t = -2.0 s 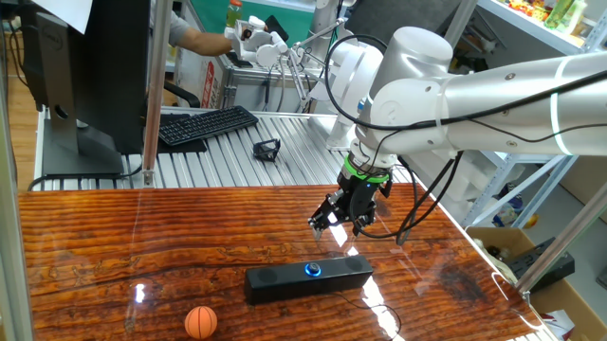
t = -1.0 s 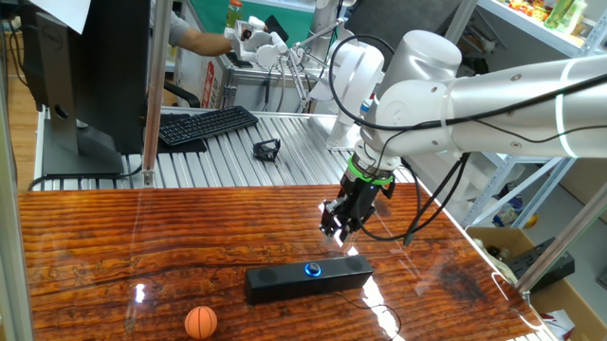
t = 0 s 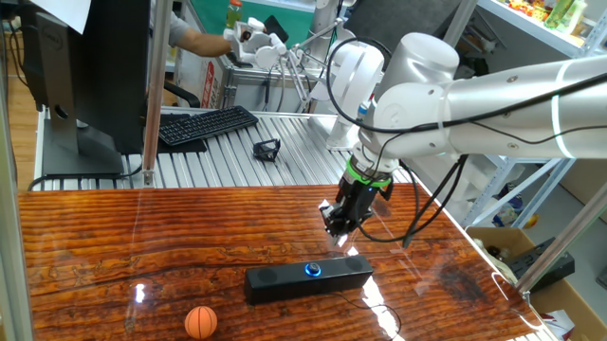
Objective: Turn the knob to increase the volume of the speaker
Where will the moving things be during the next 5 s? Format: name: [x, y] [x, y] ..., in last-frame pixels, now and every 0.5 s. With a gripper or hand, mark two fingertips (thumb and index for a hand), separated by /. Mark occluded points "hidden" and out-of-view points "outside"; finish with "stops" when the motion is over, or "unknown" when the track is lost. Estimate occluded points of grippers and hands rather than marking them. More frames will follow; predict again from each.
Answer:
gripper: [330, 244]/[330, 244] [326, 251]/[326, 251] [322, 255]/[322, 255] [318, 257]/[318, 257] [314, 255]/[314, 255] [311, 254]/[311, 254] stops

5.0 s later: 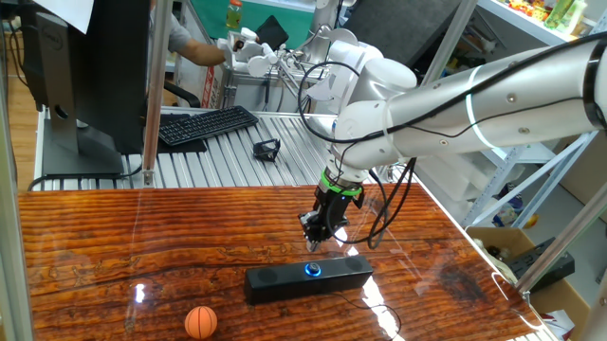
operator's hand: [236, 44]/[241, 45] [237, 46]/[241, 48] [237, 48]/[242, 50] [239, 51]/[243, 53] [240, 53]/[244, 55] [241, 54]/[245, 56] [242, 56]/[246, 58] stops
gripper: [310, 250]/[310, 250] [309, 251]/[309, 251] [310, 255]/[310, 255] [311, 257]/[311, 257] [313, 258]/[313, 258] [313, 259]/[313, 259] [314, 263]/[314, 263] [315, 265]/[315, 265] [316, 266]/[316, 266] [310, 267]/[321, 265] [308, 268]/[321, 266]

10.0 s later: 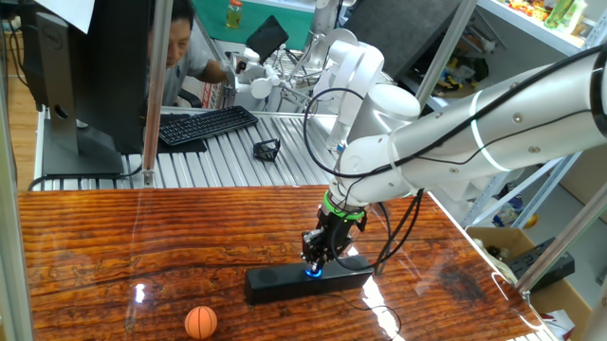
operator's hand: [240, 64]/[245, 66] [239, 63]/[244, 65] [239, 63]/[244, 65] [239, 63]/[244, 65] [238, 63]/[245, 65] [238, 63]/[249, 63] [238, 63]/[257, 61] stops

